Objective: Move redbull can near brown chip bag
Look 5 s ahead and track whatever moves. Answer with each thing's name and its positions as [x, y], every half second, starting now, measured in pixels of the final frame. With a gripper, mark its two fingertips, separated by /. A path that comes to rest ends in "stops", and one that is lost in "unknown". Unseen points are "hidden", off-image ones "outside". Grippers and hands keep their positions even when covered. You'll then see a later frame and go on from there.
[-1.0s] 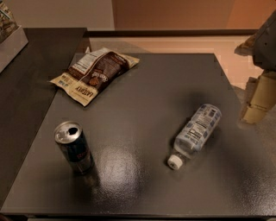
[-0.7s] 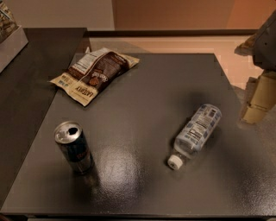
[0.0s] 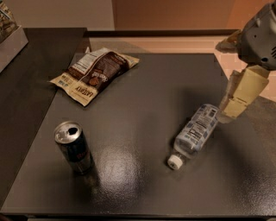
Red Bull can: [75, 148] [75, 148] [75, 148] [75, 148] [75, 148] [75, 148] [75, 148] [75, 146] [75, 140] [86, 123] [101, 102]
robot gripper: [222, 120]/[217, 48] [191, 126]/[186, 51] [160, 137]/[157, 59] [132, 151]/[127, 70] [106, 164]/[100, 80] [94, 175]/[85, 92] [85, 177]/[77, 102] [77, 169]/[73, 110] [72, 152]/[75, 117] [83, 133]/[87, 102] [96, 109]/[100, 86]

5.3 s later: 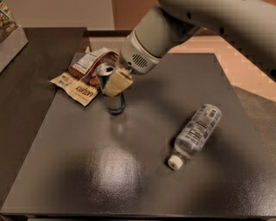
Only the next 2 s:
Red Bull can: [111, 88] [118, 77] [120, 70] [117, 69] [115, 72]
robot gripper: [105, 93]/[109, 75] [111, 80]/[115, 64] [113, 71]/[117, 58] [110, 71]/[114, 58] [107, 74]/[112, 62]

